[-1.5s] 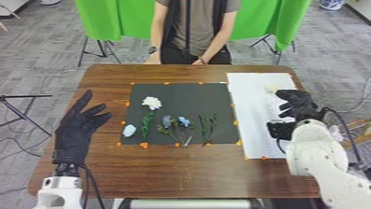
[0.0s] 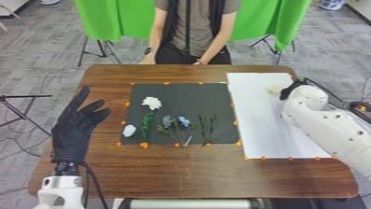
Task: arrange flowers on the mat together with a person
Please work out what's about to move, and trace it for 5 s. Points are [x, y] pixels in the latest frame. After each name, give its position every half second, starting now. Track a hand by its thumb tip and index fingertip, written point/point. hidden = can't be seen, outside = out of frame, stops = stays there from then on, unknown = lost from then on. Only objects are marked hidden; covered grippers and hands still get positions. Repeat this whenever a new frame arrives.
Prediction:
left black-gloved robot hand: [75, 100]/[86, 87] [75, 100]/[87, 86] [75, 100]/[87, 86] [76, 101]/[87, 88] [76, 102]/[89, 88] [77, 102]/[89, 89] [77, 103]/[89, 91] [73, 106]/[85, 93] [70, 108]/[81, 96] [74, 107]/[86, 95] [79, 107]/[91, 94]
right black-gloved robot hand: [284, 100]/[281, 96] [289, 101]/[286, 96] [280, 94]/[277, 90] [251, 92]/[247, 87] [219, 111]/[215, 107] [214, 114]/[209, 109] [214, 112]/[208, 109] [237, 96]/[224, 94] [260, 80]/[239, 79] [258, 91]/[237, 90] [257, 103]/[235, 101]
human hand, with wristwatch on the left: [154, 65]/[141, 67] [154, 65]/[141, 67] [154, 65]/[141, 67] [154, 65]/[141, 67] [154, 65]/[141, 67] [154, 65]/[141, 67] [154, 65]/[142, 67] [158, 65]/[145, 68] [161, 66]/[149, 68] [212, 77]/[209, 76] [263, 89]/[270, 85]

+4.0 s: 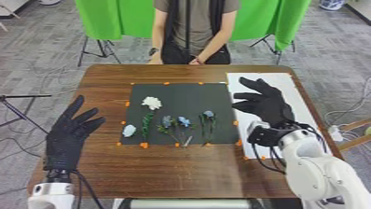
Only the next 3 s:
cream flower head: hidden hidden [275, 89] [254, 103] [227, 120] [222, 123] [222, 123]
left black-gloved robot hand: [70, 108]/[81, 96] [74, 107]/[86, 95] [79, 107]/[91, 94] [80, 108]/[92, 96] [79, 109]/[92, 98] [80, 110]/[92, 99] [83, 108]/[95, 96]
right black-gloved robot hand: [260, 80]/[239, 79] [258, 91]/[237, 90] [257, 103]/[235, 101] stops
human hand, with wristwatch on the left: [161, 66]/[149, 68] [212, 77]/[209, 76] [263, 89]/[270, 85] [249, 93]/[259, 91] [218, 96]/[230, 97] [166, 65]/[166, 68] [157, 63]/[147, 66]

